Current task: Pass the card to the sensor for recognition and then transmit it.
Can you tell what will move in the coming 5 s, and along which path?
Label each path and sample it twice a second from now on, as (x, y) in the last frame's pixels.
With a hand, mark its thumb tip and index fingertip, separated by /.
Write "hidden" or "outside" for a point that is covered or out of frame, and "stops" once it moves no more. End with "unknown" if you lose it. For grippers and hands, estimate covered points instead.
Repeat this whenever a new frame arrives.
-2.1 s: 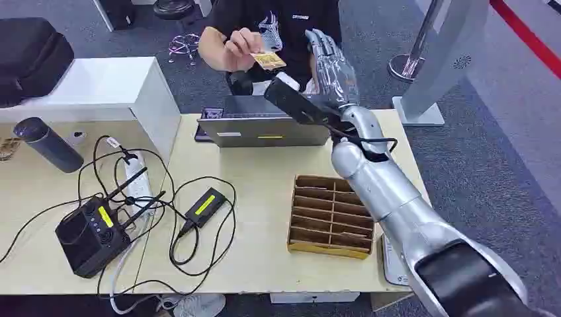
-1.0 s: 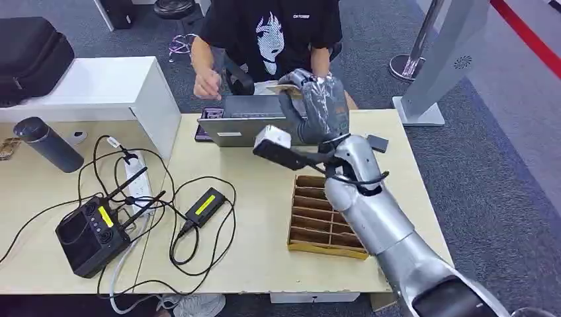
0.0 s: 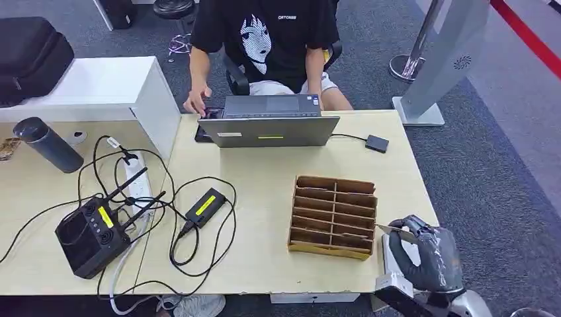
yellow printed card: (394, 231) (400, 232) (397, 230) (397, 227) (359, 162) (307, 91) (271, 81) (281, 83) (290, 84) (289, 88) (288, 91)
grey robot hand: (394, 234)/(390, 224) (395, 236)/(393, 225) (390, 233)/(385, 226) (390, 230)/(386, 222) (354, 166)/(350, 157) (304, 96)/(301, 85) (270, 88)/(265, 71) (246, 126)/(242, 80) (259, 177)/(262, 112) (302, 221)/(312, 157) (331, 218)/(347, 161)
human hand on the left: (209, 94)/(203, 115) (215, 84)/(209, 102) (221, 86)/(212, 96) (254, 74)/(256, 84) (266, 71)/(272, 71) (273, 71)/(282, 62) (262, 79)/(270, 82) (270, 79)/(274, 87) (281, 81)/(280, 88) (284, 86)/(280, 92) (282, 89)/(280, 94)
human hand on the right: (312, 99)/(320, 109) (313, 98)/(323, 108) (282, 77)/(275, 81) (265, 73)/(256, 78) (270, 82)/(262, 85) (273, 90)/(266, 93) outside (296, 79)/(288, 88) (295, 81)/(288, 89) (294, 85)/(289, 91) (294, 87)/(291, 93)

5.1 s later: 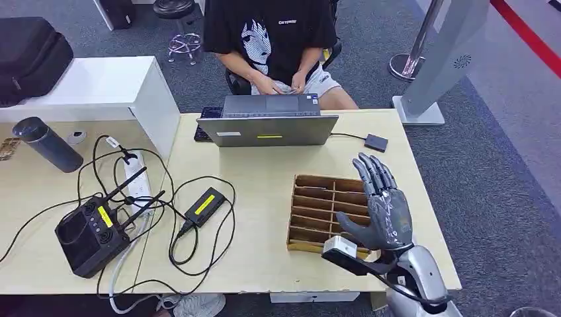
grey robot hand: (337, 215)/(353, 160) (338, 216)/(354, 163) (355, 229)/(374, 177) (384, 250)/(406, 198) (366, 263)/(375, 210) (348, 267)/(346, 217) (347, 260)/(345, 211) (347, 253)/(343, 204) (348, 252)/(344, 203) (350, 247)/(346, 213) (352, 240)/(349, 228)

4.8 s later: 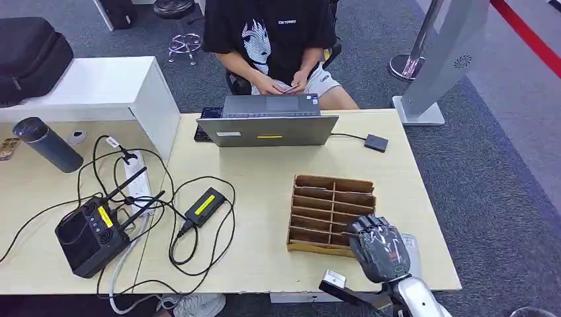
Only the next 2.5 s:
gold printed card: (356, 235) (357, 238) (345, 205) (330, 158) (310, 78) (302, 76)
grey robot hand: (352, 239)/(348, 228) (353, 241)/(352, 229) (346, 203)/(344, 192) (336, 152)/(332, 142) (312, 74)/(307, 59) (302, 81)/(298, 58)
human hand on the left: (284, 88)/(281, 93) (284, 88)/(281, 94) (279, 83)/(278, 89) (277, 77)/(279, 82) (283, 77)/(293, 70) (284, 82)/(292, 77)

